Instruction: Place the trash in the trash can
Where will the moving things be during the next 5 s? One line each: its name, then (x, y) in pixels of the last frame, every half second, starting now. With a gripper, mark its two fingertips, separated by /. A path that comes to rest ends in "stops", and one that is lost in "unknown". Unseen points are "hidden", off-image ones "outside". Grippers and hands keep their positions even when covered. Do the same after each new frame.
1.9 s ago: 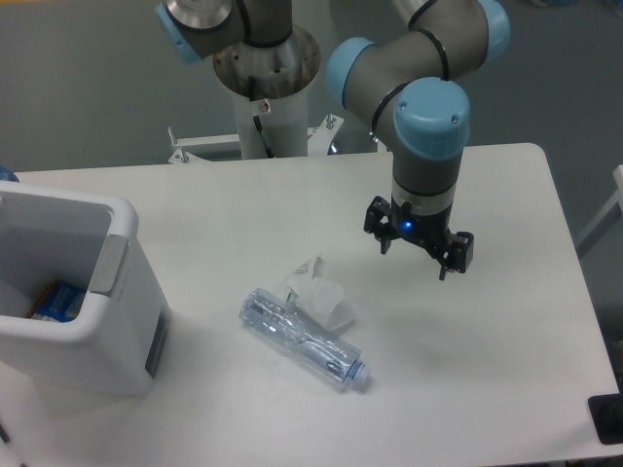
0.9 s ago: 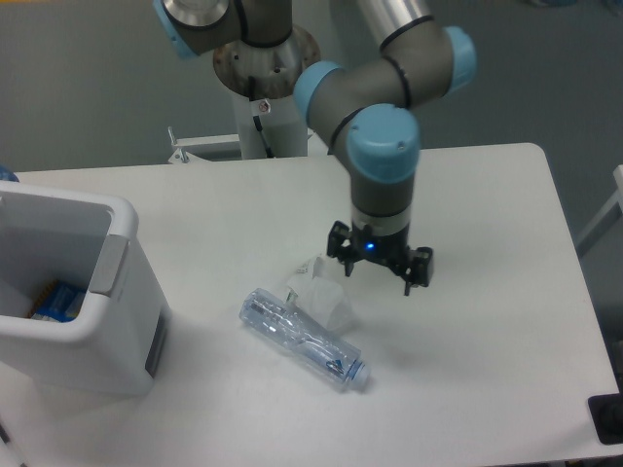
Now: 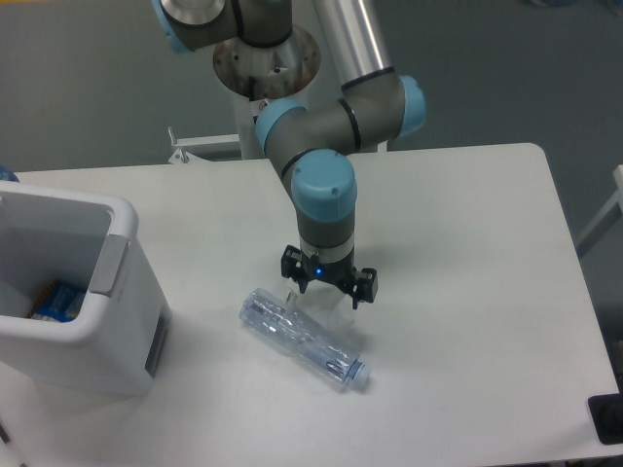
crumpled white wrapper: (320, 297) (326, 303) (345, 305) (355, 310) (372, 318) (377, 334) (354, 341) (242, 317) (127, 278) (58, 256) (60, 282)
clear plastic bottle: (303, 339) (302, 341) (298, 348) (295, 352) stops
gripper: (355, 302)/(306, 287) (332, 303)/(321, 299) (338, 298)/(338, 298) (339, 299)/(339, 299) (360, 308)/(360, 308) (372, 327)/(372, 327) (350, 333)/(350, 333) (243, 304)/(243, 304) (116, 241)/(116, 241) (21, 229)/(21, 229) (41, 238)/outside

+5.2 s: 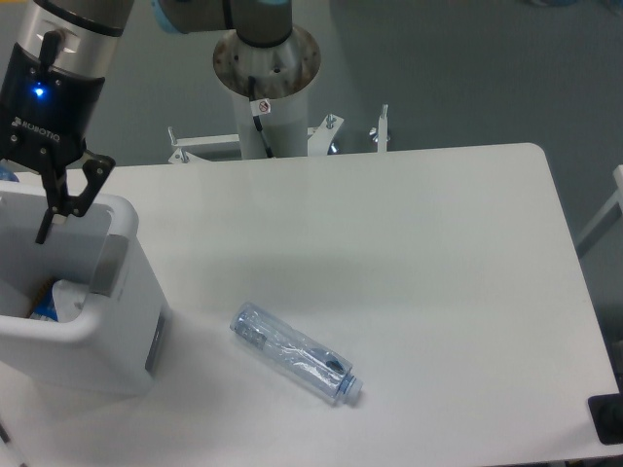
clear plastic bottle: (295, 352) (295, 352) (295, 352) (295, 352) (295, 352) (295, 352) (297, 350) (300, 348) (305, 349) (313, 351) (291, 348)
gripper: (61, 236)/outside (233, 266)/(145, 249) (359, 314)/(291, 318) (369, 332)/(317, 351) (375, 346)/(335, 379) (355, 352)/(316, 387) (350, 354)/(314, 387) (343, 363)/(320, 385) (343, 365)/(323, 384) (362, 364)/(339, 385) (346, 364)/(317, 380)

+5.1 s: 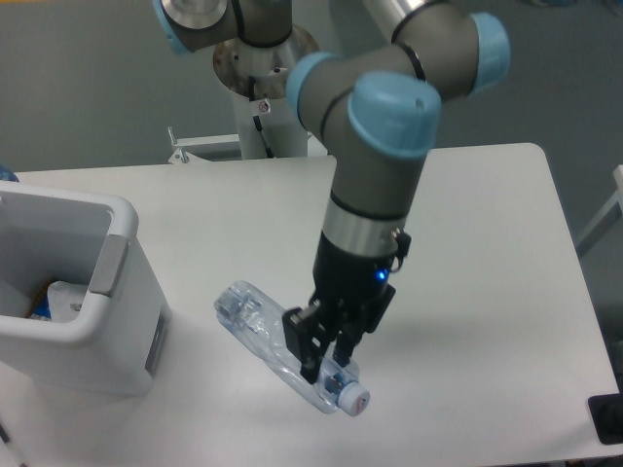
crumpled white wrapper: (67, 302) (67, 302) (67, 302) hidden (67, 302) (65, 304) (56, 314) stops
clear plastic bottle: (288, 347) (225, 326) (134, 304) (31, 277) (3, 270) (19, 282) (66, 298) stops
gripper: (341, 360)/(311, 375) (295, 340)/(249, 345) (176, 315)/(117, 310) (52, 299)/outside (15, 295)/outside (37, 304)/outside (52, 306)/outside (183, 322)/(96, 298) (341, 325)/(270, 314) (427, 324)/(359, 314) (451, 299)/(390, 282)

